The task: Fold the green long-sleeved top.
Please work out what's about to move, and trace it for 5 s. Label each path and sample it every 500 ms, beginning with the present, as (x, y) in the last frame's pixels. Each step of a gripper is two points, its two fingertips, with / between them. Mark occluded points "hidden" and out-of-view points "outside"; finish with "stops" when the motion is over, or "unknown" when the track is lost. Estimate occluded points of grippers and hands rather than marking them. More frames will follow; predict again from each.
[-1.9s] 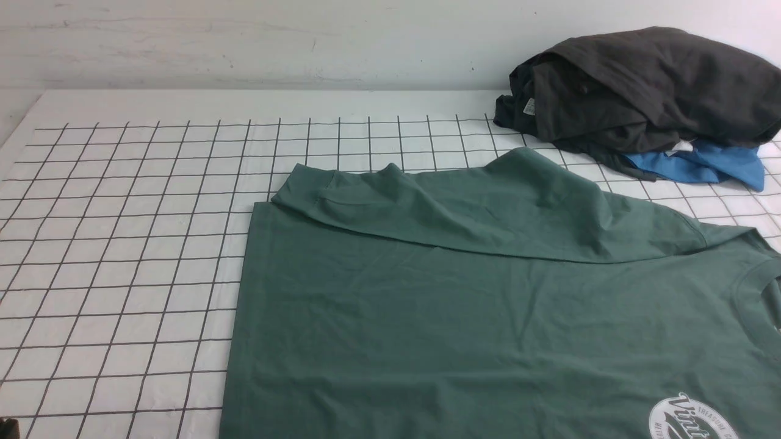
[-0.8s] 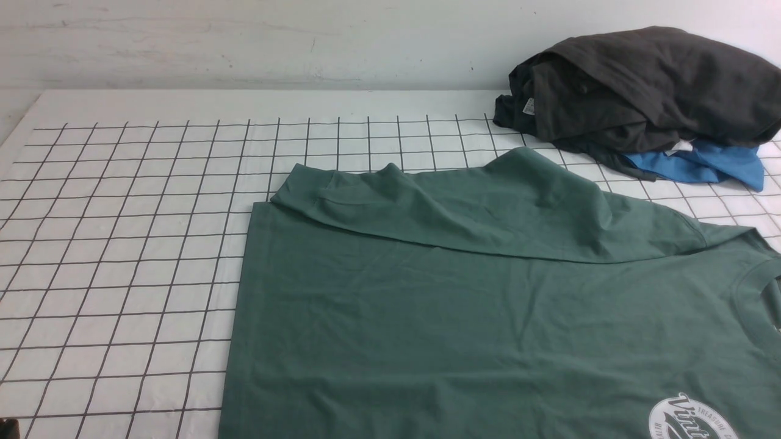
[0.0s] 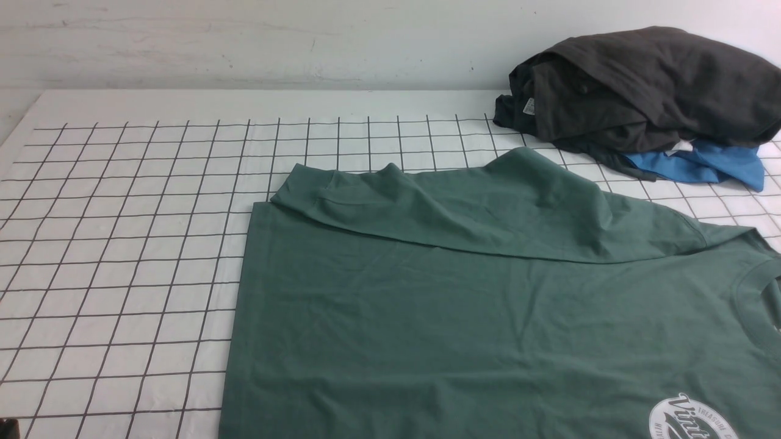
robot's left gripper: (7, 435)/(7, 435) (28, 434)/(28, 434) (77, 401)/(77, 401) (96, 405)/(96, 405) outside outside outside outside (275, 438)/outside outside outside
robot's right gripper: outside outside outside outside (724, 380)/(724, 380) outside outside outside outside stops

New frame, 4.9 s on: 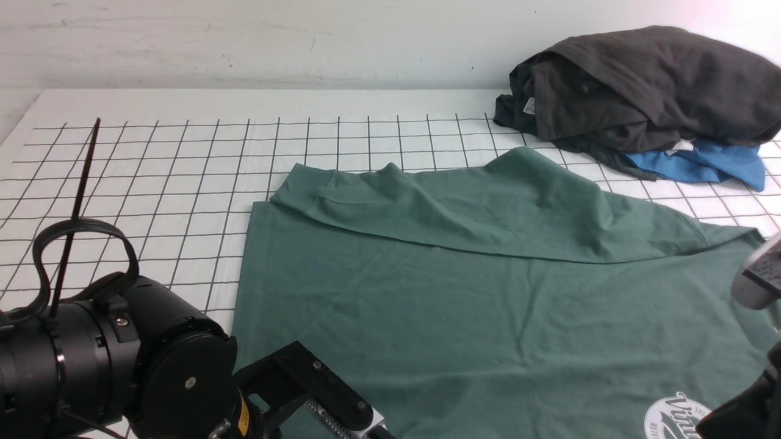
robot's left gripper: outside outside outside outside outside outside (271, 294)/(272, 295) (264, 281)/(279, 290) (253, 205)/(291, 215) (277, 189)/(310, 190) (299, 187)/(300, 187)
robot's right gripper: (711, 436)/(711, 436) (704, 438)/(704, 438) (701, 438)/(701, 438) (698, 437)/(698, 437) (696, 433)/(696, 433) (695, 433)/(695, 433) (723, 423)/(723, 423) (728, 371)/(728, 371) (661, 230)/(661, 230) (639, 238)/(639, 238) (639, 237)/(639, 237)

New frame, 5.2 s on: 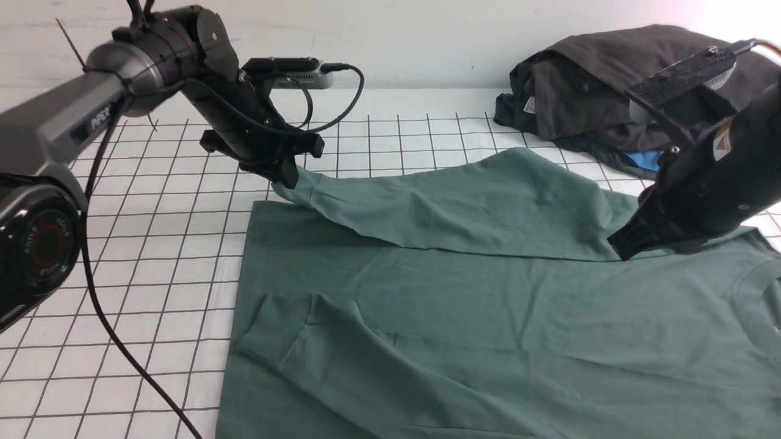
green long-sleeved top: (505, 320) (503, 329) (500, 332) (500, 332) (500, 332) (500, 332) (500, 332) (498, 333) (487, 337) (476, 341) (476, 341)
robot's left gripper: (293, 181)/(294, 181) (249, 294)/(250, 294) (233, 412)/(253, 421) outside outside outside outside outside outside outside outside
robot's right gripper: (641, 239)/(641, 239) (684, 249)/(684, 249) (638, 285)/(638, 285) (658, 284)/(658, 284) (689, 407)/(689, 407) (690, 408)/(690, 408) (690, 407)/(690, 407) (690, 407)/(690, 407) (671, 438)/(671, 438) outside outside

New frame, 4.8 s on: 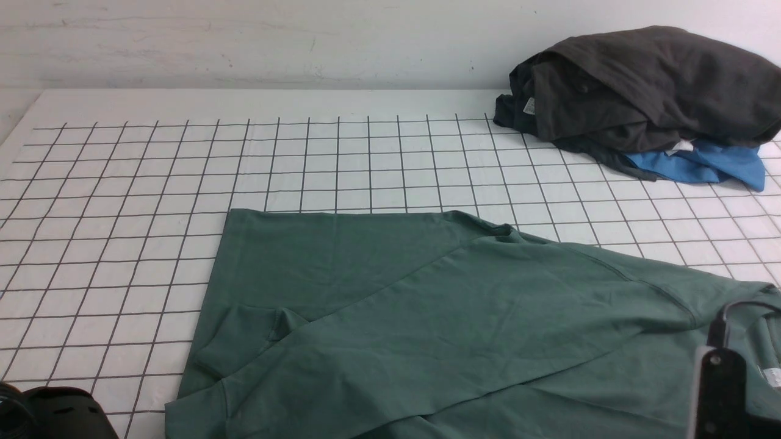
green long-sleeved top: (476, 341) (476, 341) (476, 341) (457, 335) (443, 323) (452, 298) (456, 288) (456, 285) stops
robot's left gripper: outside outside outside outside (151, 286)/(153, 288) (197, 217)/(198, 219) (222, 222)/(224, 225) (188, 201)/(213, 217) (203, 217)/(223, 229) (209, 210)/(209, 211) (275, 235)/(275, 235)
robot's right gripper: outside outside outside (723, 431)/(722, 428) (664, 281)/(665, 279) (620, 228)/(620, 226) (595, 221)/(597, 216) (607, 189)/(633, 172) (477, 232)/(486, 226) (505, 168)/(514, 167) (676, 185)/(687, 183)

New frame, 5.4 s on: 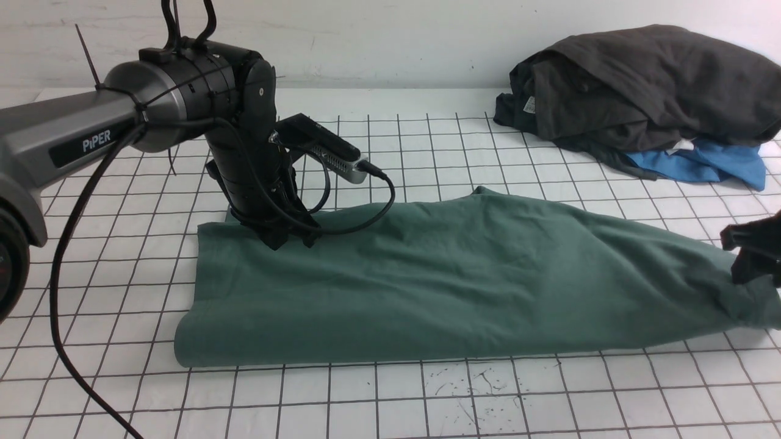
green long-sleeved top: (456, 280) (457, 280) (459, 279) (503, 256) (452, 271) (402, 285) stops
robot's left gripper: (278, 242)/(278, 242) (278, 242)/(278, 242) (276, 237)/(276, 237) (153, 134)/(153, 135) (16, 73)/(17, 73) (58, 97)/(58, 97) (59, 108)/(59, 109) outside outside outside outside
robot's right gripper: (737, 276)/(771, 278) (719, 296)/(775, 304) (755, 286)/(759, 286) (748, 107)/(752, 106) (353, 173)/(356, 172) (282, 193)/(315, 175) (351, 215)/(363, 204) (446, 115)/(446, 114) (490, 4)/(490, 4) outside (730, 61)/(730, 61)

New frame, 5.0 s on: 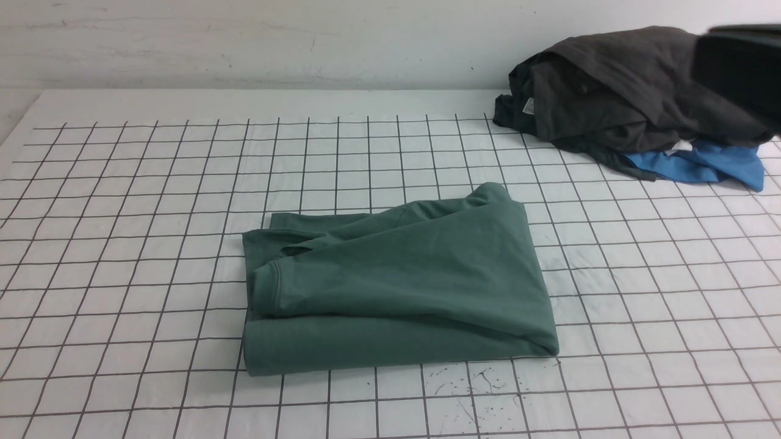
robot's left gripper: outside outside outside outside outside outside outside outside (10, 436)/(11, 436) stops
robot's right gripper: (711, 52)/(711, 52) outside (779, 218)/(779, 218) outside outside stops

